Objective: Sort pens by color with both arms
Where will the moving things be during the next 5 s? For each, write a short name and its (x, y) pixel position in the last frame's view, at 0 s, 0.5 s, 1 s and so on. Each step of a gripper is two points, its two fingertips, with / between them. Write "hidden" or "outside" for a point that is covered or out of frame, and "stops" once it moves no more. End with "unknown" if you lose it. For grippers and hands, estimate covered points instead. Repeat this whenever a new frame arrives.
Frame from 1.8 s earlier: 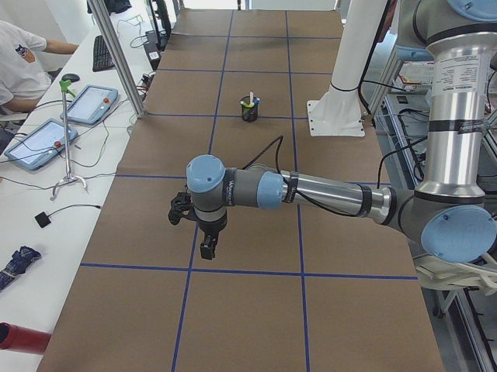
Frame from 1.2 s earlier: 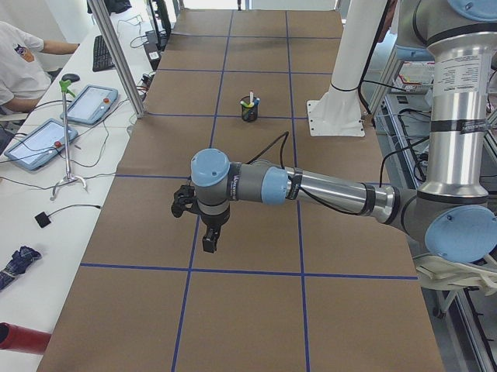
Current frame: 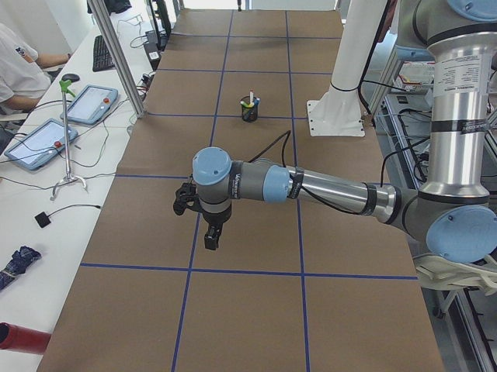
robot's right gripper: (241, 13)/(241, 7) (241, 13)/(240, 7) (240, 13)/(240, 7) (241, 13)/(240, 7) (241, 15)/(239, 10) (241, 22)/(239, 17) (240, 40)/(239, 35) (245, 67)/(244, 61) (257, 82)/(254, 74) (264, 92)/(260, 83) (263, 98)/(258, 90)

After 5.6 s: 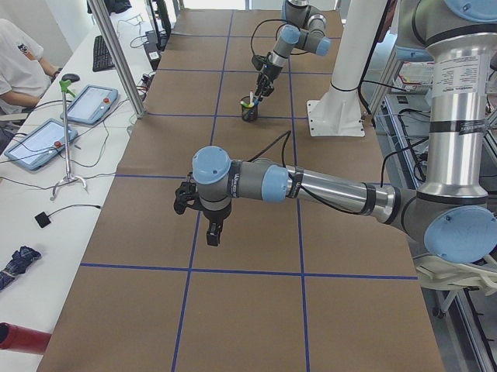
blue marker pen: (252, 109) (252, 109) (252, 109) (252, 109) (252, 103) (253, 92) (243, 81) (231, 70) (206, 76) (191, 82) (189, 85)
robot's left gripper: (216, 241)/(223, 215) (216, 241)/(223, 215) (216, 241)/(223, 215) (216, 240)/(223, 214) (216, 239)/(223, 213) (216, 237)/(223, 211) (216, 237)/(223, 211) (215, 236)/(222, 210) (214, 230)/(221, 205) (214, 216)/(222, 191) (214, 212)/(223, 187)
robot's right gripper: (259, 102)/(257, 96) (258, 102)/(255, 97) (257, 104)/(255, 99) (257, 104)/(255, 100) (256, 101)/(255, 99) (258, 86)/(257, 84) (259, 71)/(258, 69) (240, 62)/(239, 60) (209, 69)/(209, 67) (195, 81)/(196, 79) (194, 82)/(195, 80)

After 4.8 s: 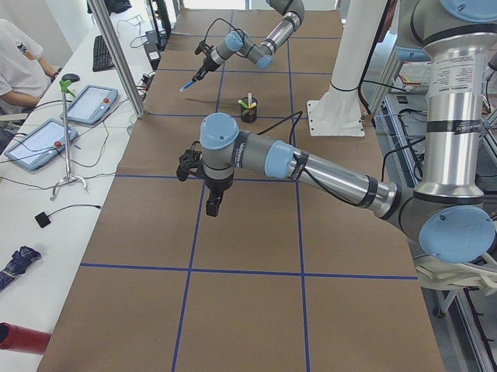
blue marker pen: (188, 85) (190, 85) (193, 88) (196, 90) (198, 96) (199, 102) stops
robot's left gripper: (214, 213)/(223, 189) (214, 210)/(222, 185) (213, 208)/(222, 183) (213, 207)/(221, 182) (212, 205)/(220, 181) (211, 176)/(215, 154) (221, 138)/(219, 119) (241, 111)/(238, 98) (252, 100)/(247, 91) (247, 90)/(241, 84) (249, 93)/(243, 88)
robot's right gripper: (194, 81)/(195, 80) (196, 82)/(197, 81) (200, 85)/(201, 83) (203, 87)/(203, 85) (205, 87)/(207, 79) (213, 75)/(214, 68) (216, 57)/(218, 51) (219, 37)/(220, 32) (226, 29)/(228, 26) stops

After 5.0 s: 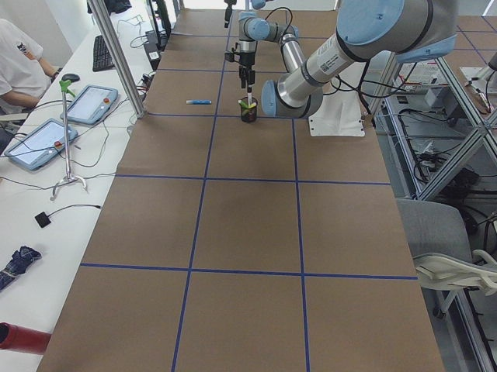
white marker with red cap: (250, 107) (250, 107) (249, 107) (249, 106) (250, 99) (251, 90) (239, 87) (216, 91) (193, 94) (189, 102) (189, 110)
robot's left gripper: (249, 93)/(244, 89) (251, 94)/(247, 92) (251, 96)/(248, 94) (251, 96)/(249, 95) (252, 92)/(251, 92) (257, 79)/(256, 78) (244, 73)/(242, 72) (218, 78)/(217, 76) (198, 91)/(198, 88) (192, 101)/(192, 98) (193, 102)/(193, 99)

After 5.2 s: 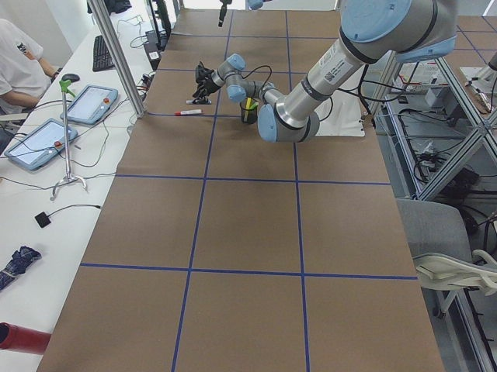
robot's left gripper: (193, 102)/(193, 99) (196, 100)/(197, 87) (196, 97)/(198, 84) (192, 120)/(197, 106) (187, 152)/(196, 137) (186, 183)/(195, 165) (188, 199)/(195, 179) (187, 200)/(194, 179) (187, 199)/(194, 178) stops
robot's right gripper: (221, 28)/(223, 23) (220, 28)/(221, 23) (215, 28)/(217, 24) (214, 43)/(218, 40) (224, 60)/(229, 56) (240, 79)/(244, 72) (243, 96)/(248, 86) (247, 107)/(250, 96) (252, 107)/(254, 98) (255, 108)/(256, 100) (256, 108)/(257, 101)

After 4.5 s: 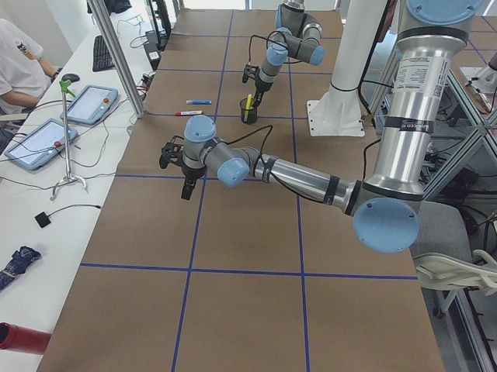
green highlighter pen: (250, 111) (250, 111) (250, 111) (250, 111) (249, 110) (249, 100) (249, 90) (237, 88) (209, 95) (194, 101) (188, 107)
robot's left gripper: (187, 197)/(194, 177) (188, 195)/(195, 175) (189, 194)/(196, 173) (190, 193)/(197, 173) (191, 193)/(197, 172) (191, 192)/(197, 172) (191, 191)/(197, 170) (194, 188)/(200, 167) stops
robot's right gripper: (255, 108)/(256, 100) (256, 108)/(257, 101) (255, 107)/(256, 101) (255, 107)/(256, 102) (255, 106)/(256, 103) (258, 93)/(258, 91) (261, 84)/(261, 81) (245, 77)/(245, 74) (213, 90)/(214, 88) (196, 101)/(197, 99) (193, 107)/(194, 104)

